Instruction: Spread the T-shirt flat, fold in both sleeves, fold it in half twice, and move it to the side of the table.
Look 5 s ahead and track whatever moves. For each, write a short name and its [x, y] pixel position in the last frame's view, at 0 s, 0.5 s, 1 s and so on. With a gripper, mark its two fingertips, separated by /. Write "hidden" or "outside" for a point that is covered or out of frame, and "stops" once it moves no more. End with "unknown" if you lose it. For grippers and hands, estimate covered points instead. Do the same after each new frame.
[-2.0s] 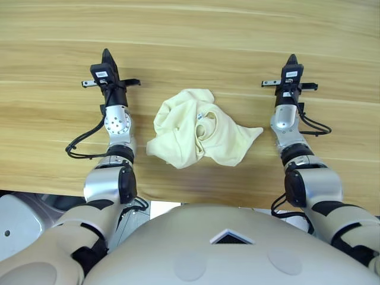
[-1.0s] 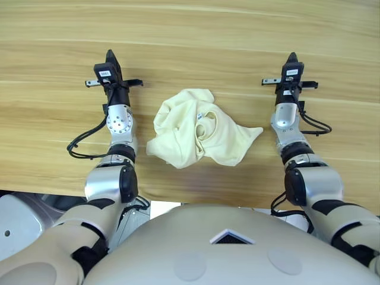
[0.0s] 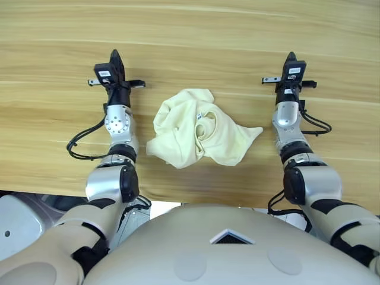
left gripper: [114, 49]/[116, 49] [127, 76]/[129, 77] [138, 87]/[140, 88] [141, 88]/[146, 93] [141, 99]/[148, 109] [138, 122]/[144, 140] [168, 143]/[170, 161] [170, 136]/[172, 147] [166, 139]/[168, 151] [169, 137]/[171, 149] [172, 134]/[173, 144]
right gripper: [291, 52]/[293, 52] [298, 55]/[300, 55] [308, 63]/[309, 63] [314, 69]/[316, 69] [317, 72]/[319, 72] [316, 71]/[318, 71] [320, 71]/[322, 71] [328, 76]/[330, 76] [328, 76]/[330, 76] [327, 76]/[329, 76] [324, 74]/[325, 74]

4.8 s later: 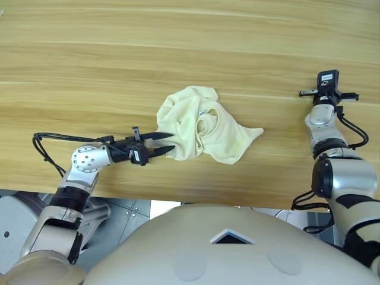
pale yellow T-shirt: [201, 126] [201, 126] [201, 124] [204, 118] [206, 116] [203, 113] [201, 109] [199, 105] [202, 104] [204, 103] [207, 102]
left gripper: [174, 135]/[175, 146] [169, 132]/[170, 140] [166, 126]/[166, 130] [169, 101]/[169, 105] [174, 93]/[175, 96] [169, 92]/[171, 94] [167, 86]/[169, 89] [167, 81]/[169, 84] [173, 79]/[175, 82] [175, 78]/[177, 81] [179, 77]/[181, 80]
right gripper: [327, 75]/[329, 75] [318, 73]/[320, 73] [306, 74]/[307, 74] [276, 104]/[277, 103] [253, 129]/[254, 127] [242, 149]/[246, 137] [239, 153]/[240, 137] [235, 150]/[234, 134] [228, 143]/[226, 127] [221, 145]/[217, 130] [212, 148]/[207, 135]

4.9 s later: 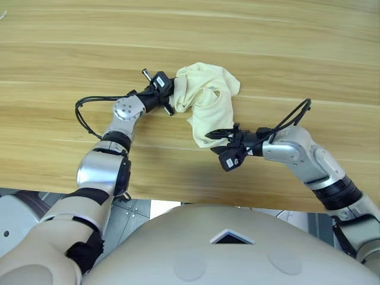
pale yellow T-shirt: [207, 102] [207, 102] [209, 102] [211, 101] [206, 90] [212, 84] [211, 93] [211, 91] [211, 86] [211, 82] [212, 87]
left gripper: [179, 77]/[180, 80] [179, 77]/[181, 80] [180, 78]/[182, 81] [176, 79]/[178, 82] [148, 75]/[151, 77] [105, 73]/[108, 77] [118, 73]/[121, 78] [125, 83]/[127, 87] [126, 94]/[129, 98] [127, 106]/[130, 110] [130, 118]/[131, 122]
right gripper: [210, 148]/[205, 135] [218, 144]/[213, 134] [225, 142]/[222, 135] [239, 131]/[237, 126] [275, 79]/[274, 72] [325, 62]/[326, 53] [311, 51]/[312, 42] [303, 57]/[303, 49] [300, 67]/[300, 59] [297, 76]/[297, 70] [300, 99]/[300, 93]

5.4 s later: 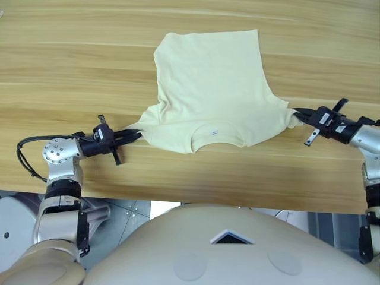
pale yellow T-shirt: [212, 95] [210, 99] [211, 101] [212, 103] [213, 105] [213, 105] [212, 103] [211, 103] [211, 102] [209, 96] [206, 91]
left gripper: [142, 130]/[142, 134] [137, 134]/[142, 146] [150, 110]/[157, 121] [164, 86]/[171, 97] [177, 62]/[186, 72] [187, 60]/[197, 68] [179, 55]/[187, 62] [175, 51]/[183, 57] [170, 43]/[179, 49] [175, 51]/[184, 57] [180, 59]/[190, 65]
right gripper: [293, 113]/[293, 109] [279, 128]/[277, 118] [263, 118]/[265, 106] [248, 108]/[252, 94] [232, 98]/[240, 82] [205, 106]/[212, 92] [193, 118]/[198, 105] [192, 132]/[198, 120] [202, 136]/[210, 124] [223, 117]/[233, 108] [244, 98]/[257, 92]

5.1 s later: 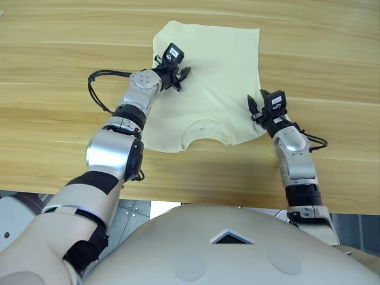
pale yellow T-shirt: [206, 90] [202, 92] [198, 94] [189, 91] [188, 90] [187, 89] [186, 88] [189, 93] stops
left gripper: [180, 61]/[191, 67] [174, 58]/[184, 64] [167, 55]/[177, 60] [155, 54]/[166, 57] [154, 54]/[165, 57] [152, 53]/[164, 56] [154, 55]/[166, 58] [153, 54]/[166, 57] [153, 56]/[166, 59] [139, 60]/[153, 62] [115, 62]/[129, 65]
right gripper: [248, 94]/[261, 89] [257, 106]/[269, 98] [265, 118]/[277, 107] [256, 106]/[268, 95] [249, 105]/[261, 96] [255, 110]/[267, 101] [239, 91]/[252, 80] [242, 113]/[254, 104] [252, 104]/[265, 96] [250, 77]/[264, 69] [243, 54]/[258, 46]

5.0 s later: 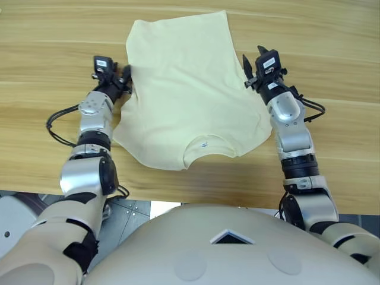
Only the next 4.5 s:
pale yellow T-shirt: [189, 94] [189, 94] [189, 94] [187, 95] [183, 95] stops
left gripper: [115, 62]/[129, 65] [113, 67]/[126, 68] [126, 81]/[137, 82] [123, 95]/[134, 97] [115, 96]/[126, 96] [98, 77]/[111, 80] [76, 63]/[91, 71] [98, 102]/[105, 112] [116, 130]/[118, 143] [114, 125]/[117, 138]
right gripper: [243, 54]/[258, 46] [232, 62]/[246, 54] [218, 74]/[230, 65] [216, 71]/[229, 62] [217, 71]/[231, 64] [227, 78]/[241, 71] [253, 62]/[269, 56] [281, 41]/[298, 35] [304, 25]/[322, 19] [311, 24]/[329, 19]

